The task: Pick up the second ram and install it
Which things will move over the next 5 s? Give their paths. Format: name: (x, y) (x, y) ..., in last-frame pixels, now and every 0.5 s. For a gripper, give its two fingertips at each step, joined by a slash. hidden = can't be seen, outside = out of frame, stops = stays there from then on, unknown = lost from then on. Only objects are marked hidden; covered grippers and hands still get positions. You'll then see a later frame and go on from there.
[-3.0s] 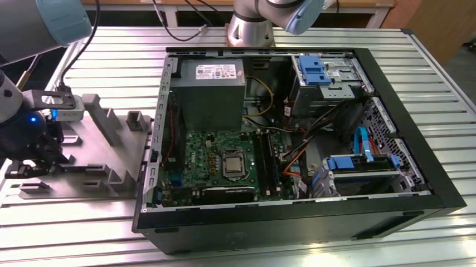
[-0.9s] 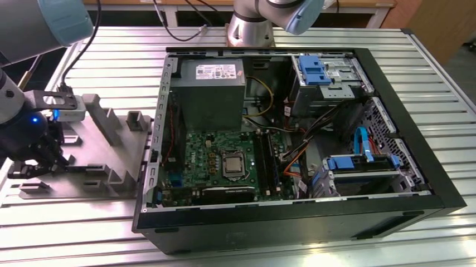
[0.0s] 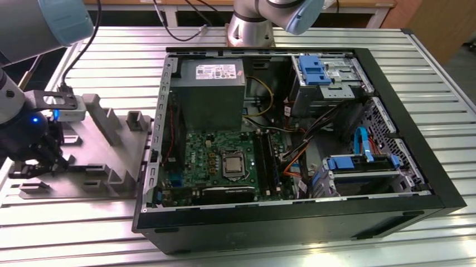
blue RAM stick: (67, 170) (67, 170) (67, 170) (67, 170) (67, 169) (66, 169) (66, 168) (66, 168) (65, 167) (63, 165) (60, 161)
gripper: (68, 173)/(67, 177) (68, 174)/(68, 175) (68, 174)/(68, 175) (68, 174)/(68, 175) (68, 174)/(68, 175) (67, 174)/(67, 174) (67, 173)/(67, 174) (67, 173)/(67, 174) (66, 173)/(66, 174) (64, 171)/(63, 171) (59, 167)/(59, 167)

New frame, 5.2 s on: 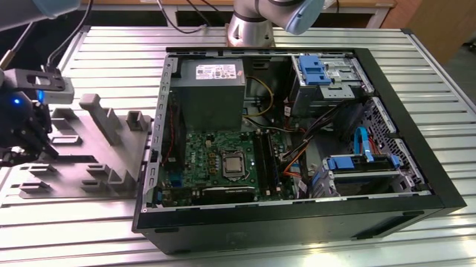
blue RAM stick: (58, 159) (51, 153) (45, 146) (38, 139) (30, 132) (23, 125) (15, 118) (12, 115) (12, 113) (13, 113) (26, 113)
gripper: (57, 165)/(57, 166) (52, 161)/(51, 161) (45, 155)/(44, 155) (38, 149)/(37, 149) (27, 140)/(26, 140) (18, 132)/(18, 133) (10, 125)/(10, 126) (6, 122)/(5, 123) (6, 122)/(5, 122) (8, 122)/(8, 122) (18, 121)/(18, 122)

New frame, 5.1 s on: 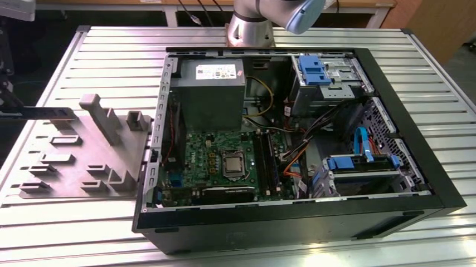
blue RAM stick: (28, 113) (38, 113) (40, 111) (39, 109) (41, 109) (45, 108) (59, 108) (73, 108) (88, 107) (102, 107) (117, 106)
gripper: (21, 121)/(20, 122) (33, 120)/(32, 121) (34, 119)/(33, 120) (32, 116)/(31, 117) (32, 116)/(31, 117) (37, 116)/(36, 117) (50, 115)/(50, 116) (66, 115)/(66, 115) (81, 114)/(81, 115) (96, 113)/(96, 114) (111, 113)/(111, 113)

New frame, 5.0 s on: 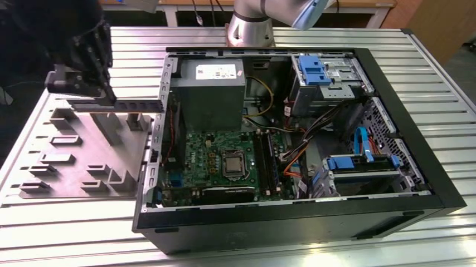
blue RAM stick: (117, 106) (131, 106) (147, 105) (163, 105) (178, 104) (192, 104) (207, 103) (220, 103) (234, 102) (237, 103) (239, 104)
gripper: (111, 113)/(111, 113) (127, 112)/(126, 113) (142, 111)/(141, 112) (157, 110)/(157, 111) (172, 110)/(172, 110) (187, 109)/(187, 110) (201, 108)/(201, 109) (215, 108)/(215, 108) (228, 107)/(228, 108) (234, 107)/(234, 107) (234, 107)/(234, 108)

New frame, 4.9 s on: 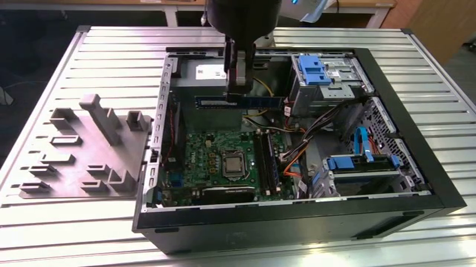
blue RAM stick: (239, 103) (239, 107) (240, 109) (241, 111) (241, 111) (242, 111) (242, 112) (242, 112) (243, 114) (243, 116) (243, 119)
gripper: (234, 107)/(234, 107) (234, 110)/(234, 111) (235, 114)/(235, 114) (236, 115)/(236, 115) (237, 115)/(237, 116) (237, 115)/(237, 116) (238, 116)/(238, 116) (238, 116)/(238, 117) (239, 117)/(239, 118) (239, 119)/(239, 120) (239, 122)/(239, 123)

